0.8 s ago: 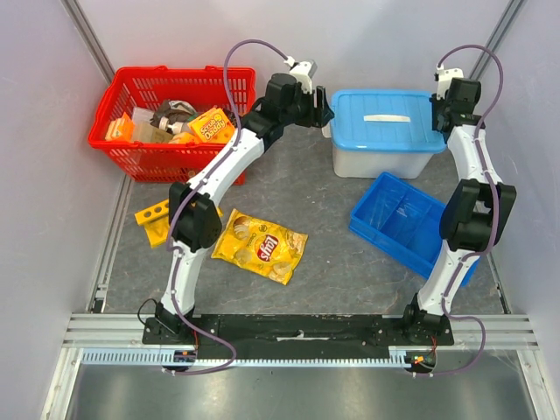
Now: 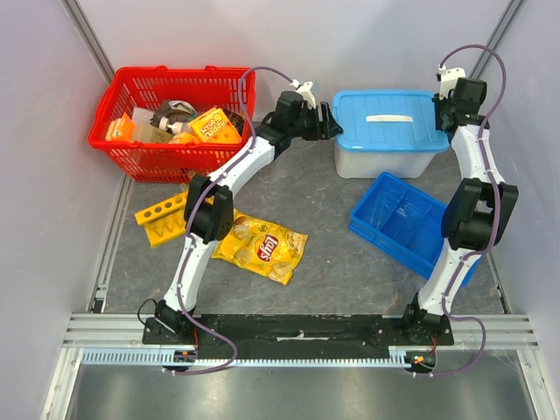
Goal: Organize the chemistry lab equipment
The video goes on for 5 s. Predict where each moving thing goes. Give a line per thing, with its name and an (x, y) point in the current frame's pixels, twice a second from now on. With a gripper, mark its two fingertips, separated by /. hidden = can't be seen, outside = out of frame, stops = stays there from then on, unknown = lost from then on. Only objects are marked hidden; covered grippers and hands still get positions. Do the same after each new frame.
white storage box with blue lid: (390, 132) (390, 132) (390, 132) (391, 132) (392, 132) (394, 131) (396, 129) (403, 127) (412, 125) (422, 127) (422, 127)
robot's left gripper: (327, 132)/(342, 131) (328, 131)/(343, 130) (324, 131)/(342, 131) (322, 134)/(338, 131) (330, 136)/(343, 130) (336, 128)/(343, 125) (338, 121)/(341, 121) (345, 125)/(355, 126) (336, 119)/(348, 119) (325, 127)/(337, 127) (308, 112)/(327, 116)
robot's right gripper: (442, 121)/(448, 119) (442, 121)/(448, 119) (442, 121)/(449, 119) (442, 121)/(449, 119) (443, 121)/(451, 119) (442, 120)/(450, 119) (443, 119)/(450, 119) (460, 124)/(467, 124) (463, 124)/(470, 124) (474, 132)/(485, 134) (446, 108)/(479, 113)

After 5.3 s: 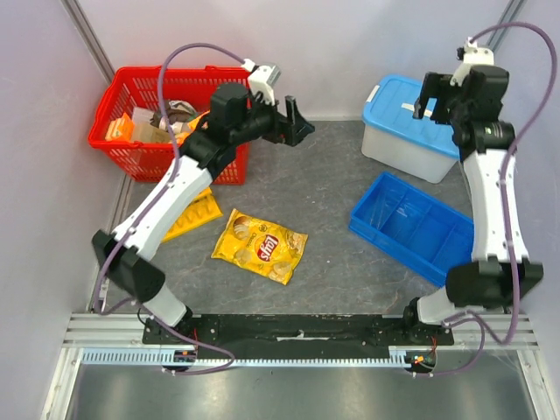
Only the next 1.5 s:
robot's left gripper: (290, 120)/(313, 128) (255, 170)/(277, 182) (238, 182)/(262, 194) (235, 182)/(260, 194)
robot's right gripper: (419, 103)/(453, 106) (386, 169)/(415, 171) (386, 179)/(414, 179) (386, 179)/(414, 180)

